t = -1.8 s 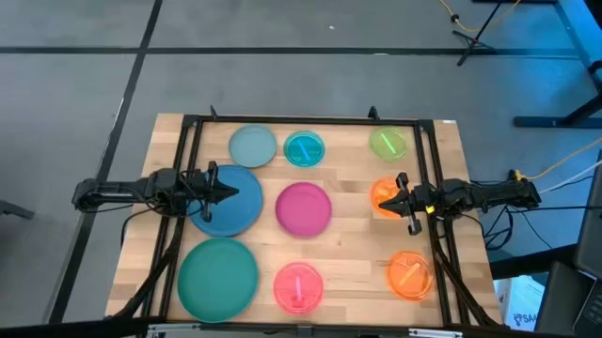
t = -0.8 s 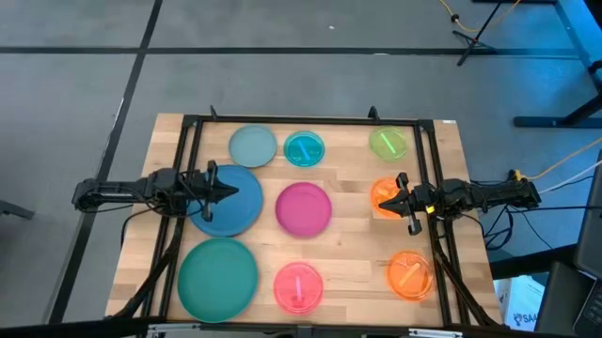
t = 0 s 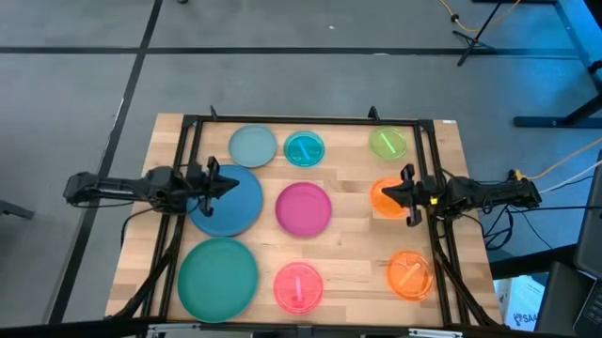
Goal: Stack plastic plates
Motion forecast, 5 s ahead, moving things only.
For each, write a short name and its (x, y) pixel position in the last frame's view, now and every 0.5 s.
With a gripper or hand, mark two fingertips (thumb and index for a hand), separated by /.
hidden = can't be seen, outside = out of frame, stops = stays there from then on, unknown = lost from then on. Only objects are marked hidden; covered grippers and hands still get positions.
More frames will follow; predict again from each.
large green plate: (218, 280) (218, 280) (218, 280) (218, 280) (218, 280) (218, 280) (224, 282) (233, 284) (242, 287) (242, 266) (235, 235)
robot's right gripper: (382, 191)/(382, 190) (371, 192)/(371, 191) (327, 204)/(327, 204) (276, 233)/(276, 233) (249, 248)/(251, 243) (247, 257)/(251, 247) (250, 257)/(254, 248) (255, 249)/(255, 249) (254, 244)/(254, 244) (255, 229)/(255, 229) (249, 194)/(249, 194)

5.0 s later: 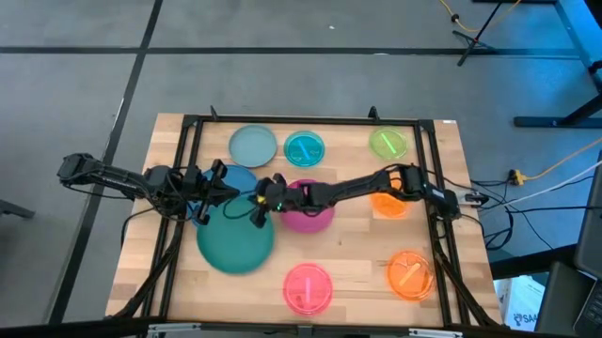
large green plate: (235, 235) (232, 223) (230, 211) (228, 202) stops
magenta plate: (307, 207) (307, 207) (307, 207) (307, 207) (307, 207) (307, 207) (307, 207) (304, 200) (276, 201) (245, 198) (233, 198)
hand on the right: outside outside outside (57, 212)/(66, 210) (99, 145)/(107, 144) (141, 66)/(149, 67) outside outside outside outside outside
robot's left gripper: (238, 192)/(238, 192) (237, 191)/(237, 191) (238, 191)/(238, 191) (238, 192)/(238, 192) (248, 195)/(248, 195) (258, 207)/(258, 207) (261, 205)/(261, 206) (257, 199)/(256, 203) (244, 198)/(243, 203) stops
robot's right gripper: (249, 194)/(249, 194) (247, 159)/(247, 159) (249, 168)/(249, 168) (248, 171)/(251, 167) (285, 215)/(285, 206) (312, 237)/(311, 228) (318, 235)/(317, 226) (311, 223)/(311, 223) (282, 226)/(282, 225) (240, 223)/(240, 223) (236, 223)/(236, 220)

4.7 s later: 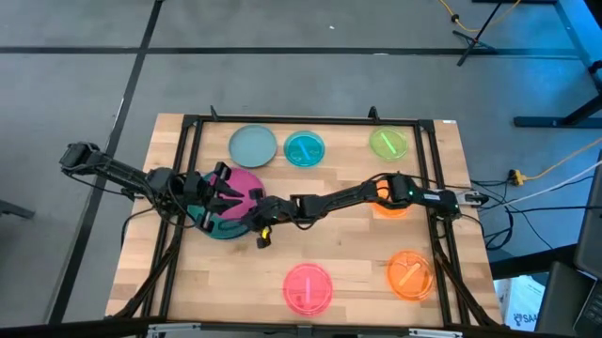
gray-blue plate: (253, 146) (253, 146) (253, 146) (253, 146) (253, 146) (253, 145) (252, 143) (250, 142) (235, 192) (231, 198) (231, 199)
robot's left gripper: (242, 196)/(241, 200) (246, 196)/(245, 200) (259, 183)/(259, 187) (271, 157)/(274, 164) (271, 157)/(276, 164) (267, 156)/(271, 162) (267, 158)/(267, 158) (261, 164)/(261, 165) (246, 213)/(246, 213) (250, 218)/(252, 224) (290, 245)/(291, 253)
robot's right gripper: (237, 220)/(237, 220) (239, 231)/(238, 222) (292, 226)/(290, 216) (331, 217)/(332, 207) (334, 224)/(334, 216) (337, 228)/(338, 219) (335, 217)/(336, 208) (333, 213)/(335, 204) (326, 212)/(327, 202) (325, 222)/(325, 212) (337, 252)/(335, 242)

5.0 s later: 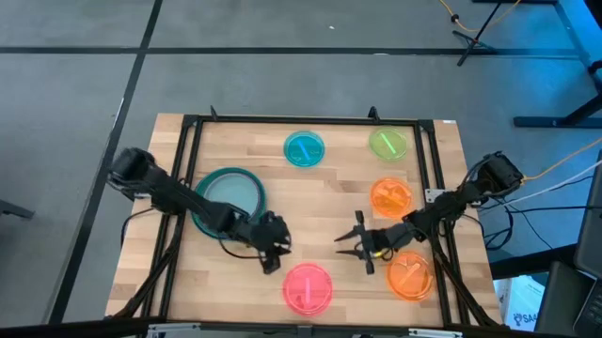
translucent pink plate: (308, 289) (306, 285) (306, 283) (305, 280) (304, 280) (304, 281) (304, 277) (304, 277) (305, 278) (300, 270) (296, 263)
robot's left gripper: (290, 245)/(291, 253) (303, 265)/(304, 273) (303, 261)/(305, 269) (302, 254)/(304, 262) (298, 258)/(298, 260) (299, 258)/(299, 258) (299, 248)/(300, 253) (295, 249)/(296, 256) (295, 255)/(296, 261) (297, 258)/(297, 258) (294, 245)/(294, 245)

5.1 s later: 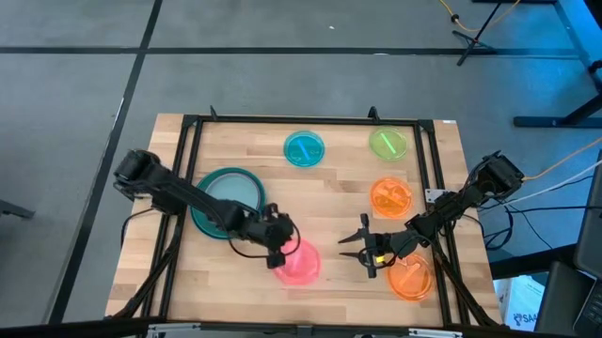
translucent pink plate: (295, 261) (278, 220) (234, 189) (235, 197) stops
translucent teal plate: (304, 149) (304, 149) (304, 149) (304, 149) (304, 149) (304, 149) (304, 149) (304, 149) (304, 151) (298, 162) (269, 184)
robot's left gripper: (291, 239)/(291, 239) (267, 201)/(267, 201) (229, 172)/(229, 172) (223, 182)/(223, 182) (221, 180)/(226, 186) (282, 192)/(284, 200) (295, 180)/(296, 187) (301, 164)/(301, 171) (299, 166)/(300, 169) (305, 176)/(305, 177) (282, 198)/(282, 198)

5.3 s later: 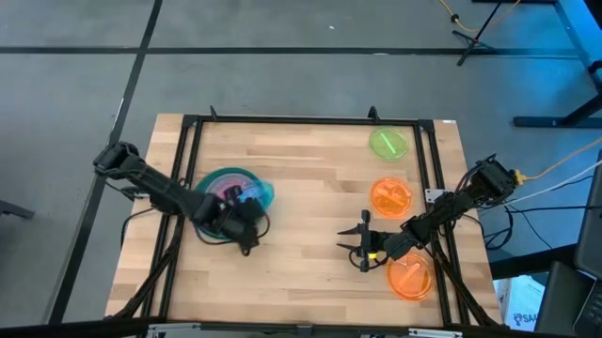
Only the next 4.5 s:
translucent teal plate: (252, 197) (239, 197) (231, 196) stops
translucent orange plate: (390, 197) (390, 197) (390, 197) (390, 197) (390, 197) (390, 197) (391, 193) (357, 201) (337, 215) (337, 216)
robot's left gripper: (257, 215)/(257, 216) (239, 221)/(240, 224) (262, 227)/(264, 235) (285, 219)/(285, 226) (290, 209)/(290, 216) (297, 222)/(295, 230) (294, 231)/(292, 239) (293, 232)/(292, 240) (301, 229)/(300, 237) (314, 230)/(313, 238)
robot's right gripper: (337, 243)/(337, 234) (336, 243)/(337, 234) (337, 231)/(339, 222) (338, 204)/(341, 192) (351, 204)/(353, 193) (374, 214)/(378, 205) (377, 209)/(380, 204) (357, 217)/(357, 217) (341, 237)/(340, 235) (344, 245)/(341, 232)

